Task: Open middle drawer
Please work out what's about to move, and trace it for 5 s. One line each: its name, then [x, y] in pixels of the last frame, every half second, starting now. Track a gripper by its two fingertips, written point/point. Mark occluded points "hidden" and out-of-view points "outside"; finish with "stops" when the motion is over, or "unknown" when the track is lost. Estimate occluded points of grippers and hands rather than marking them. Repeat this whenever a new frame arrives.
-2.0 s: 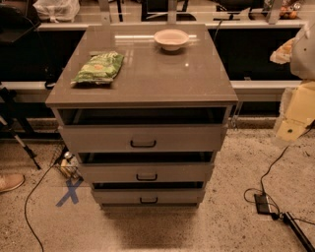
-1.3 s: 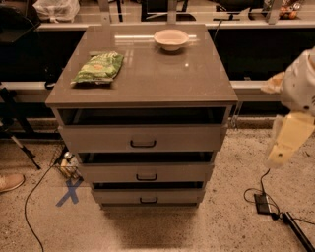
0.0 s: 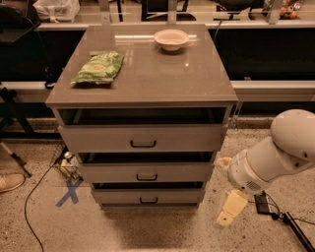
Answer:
robot gripper: [215, 162]/[220, 226] [209, 162]/[216, 222] [205, 162]/[215, 219] [203, 163]/[214, 218] [202, 167]/[213, 219] [198, 169]/[207, 219] [190, 167]/[198, 216] [185, 164]/[192, 213] [184, 162]/[190, 211] [181, 159]/[186, 206] [177, 153]/[182, 198]

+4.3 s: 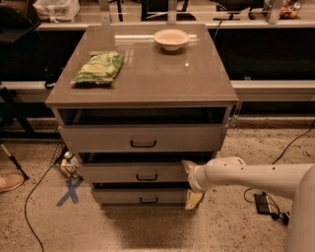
robot gripper: [182, 161]/[188, 209] [178, 155]/[183, 201] [177, 155]/[179, 190] [177, 158]/[176, 179] [177, 161]/[176, 178] [177, 161]/[176, 178] [177, 161]/[176, 178] [177, 162]/[176, 178] [177, 162]/[176, 179] [177, 162]/[176, 179] [178, 161]/[180, 189]

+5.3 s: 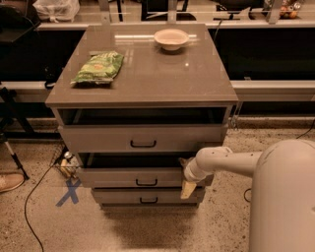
gray drawer with black handle: [146, 172] [146, 172] [146, 172] [146, 172] [146, 174] [146, 176] [146, 177] [146, 177] stops
robot gripper: [179, 159]/[183, 198] [181, 155]/[186, 201] [184, 157]/[190, 203] [185, 162]/[188, 198] [185, 166]/[186, 190] [185, 170]/[186, 186] [186, 172]/[187, 188] [186, 173]/[187, 190] [187, 175]/[188, 192] [188, 177]/[188, 194] [188, 178]/[188, 195]

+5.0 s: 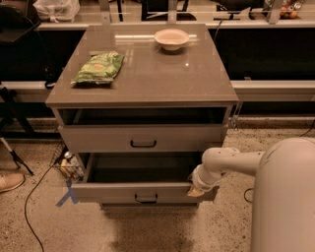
gray drawer with black handle: [146, 180] [146, 181] [145, 182] [145, 182] [145, 182] [145, 184] [145, 188] [145, 190] [145, 193] stops
robot gripper: [188, 178]/[188, 195] [189, 176]/[191, 201] [190, 168]/[196, 214] [189, 171]/[196, 217] [190, 175]/[198, 219] [192, 182]/[197, 218] [193, 193]/[194, 213] [195, 197]/[196, 216] [196, 202]/[196, 221] [197, 205]/[197, 224] [197, 207]/[198, 225]

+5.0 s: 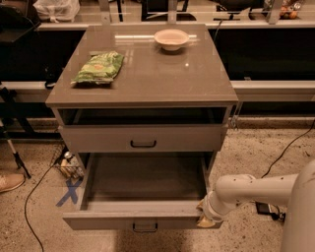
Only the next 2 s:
robot gripper: [197, 207]/[198, 225] [197, 207]/[198, 225] [197, 207]/[198, 225] [199, 204]/[202, 237] [200, 195]/[207, 247]

